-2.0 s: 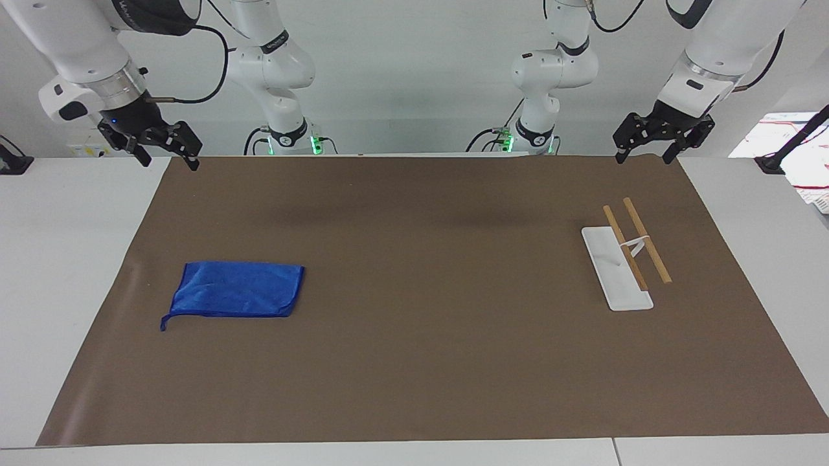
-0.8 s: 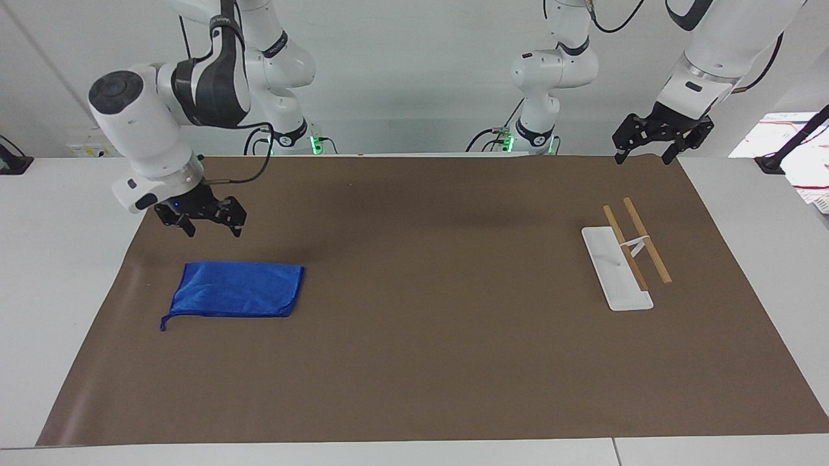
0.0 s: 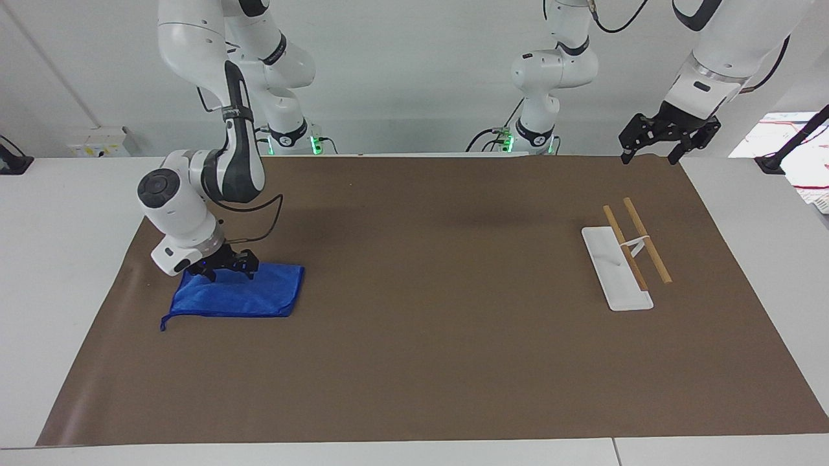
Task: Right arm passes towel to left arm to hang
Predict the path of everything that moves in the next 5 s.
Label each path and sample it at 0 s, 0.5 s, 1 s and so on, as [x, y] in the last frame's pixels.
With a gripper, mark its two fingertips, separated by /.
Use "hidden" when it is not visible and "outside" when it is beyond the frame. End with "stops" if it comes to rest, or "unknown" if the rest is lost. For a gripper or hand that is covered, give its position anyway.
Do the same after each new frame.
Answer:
blue towel: [237, 290] [237, 290] [237, 290] [239, 290] [247, 280] [284, 255] [375, 230] [467, 208] [495, 197] stops
robot's left gripper: [626, 161]/[670, 161] [627, 161]/[670, 161] [627, 161]/[670, 161] [625, 163]/[668, 163] [625, 163]/[668, 163] [625, 163]/[668, 164] [622, 162]/[665, 163] [599, 166]/[636, 166] [560, 206]/[579, 195] [524, 217]/[537, 200] [511, 230]/[518, 209]
robot's right gripper: [217, 279]/[252, 276] [222, 288]/[253, 286] [226, 290]/[253, 288] [236, 287]/[239, 286] [230, 273]/[233, 273] [268, 241]/[270, 241] [371, 214]/[373, 215] [455, 190]/[458, 191] [484, 178]/[486, 178] stops

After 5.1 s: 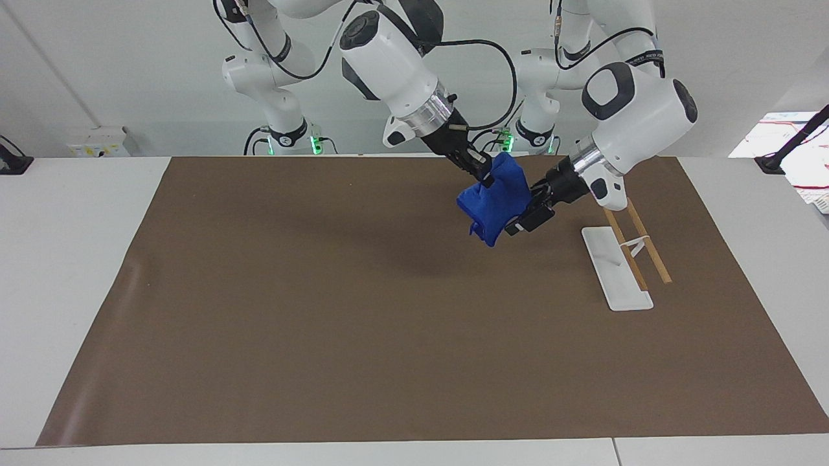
blue towel: [496, 198] [494, 198] [495, 198] [501, 208] [514, 230] [553, 236] [598, 244] [609, 247] [637, 247] [647, 245] [648, 247]
robot's left gripper: [510, 231]/[517, 210] [506, 233]/[511, 213] [513, 224]/[514, 221] [518, 218]/[518, 217] [537, 219]/[537, 219] [578, 226]/[578, 226] [622, 233]/[621, 232] [638, 232]/[638, 231] [678, 226]/[678, 225] [702, 222]/[701, 221] [711, 226]/[710, 225]
robot's right gripper: [485, 179]/[487, 180] [485, 179]/[487, 180] [485, 179]/[487, 180] [485, 179]/[487, 181] [462, 181]/[486, 190] [364, 224]/[400, 230] [241, 228]/[283, 229] [151, 170]/[197, 171] [150, 176]/[195, 177] [149, 175]/[194, 176] [144, 166]/[187, 168]

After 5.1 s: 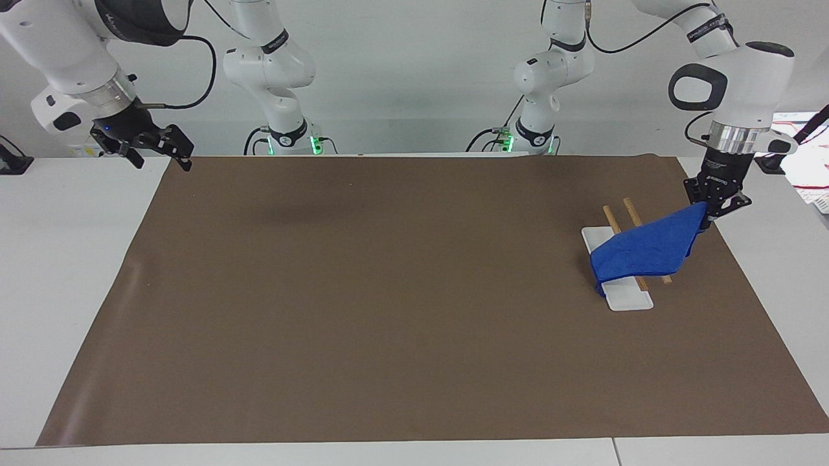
blue towel: [649, 247] [648, 249] [650, 249] [650, 250] [640, 255] [631, 259] stops
robot's left gripper: [704, 228]/[703, 227] [698, 232]/[697, 232] [701, 236]/[700, 236] [698, 240]/[697, 239] [705, 243]/[694, 237] [729, 245]/[693, 226] [702, 250]/[684, 227] [635, 248]/[646, 230] [603, 216]/[636, 208] [612, 181]/[653, 177] [608, 177]/[649, 175]

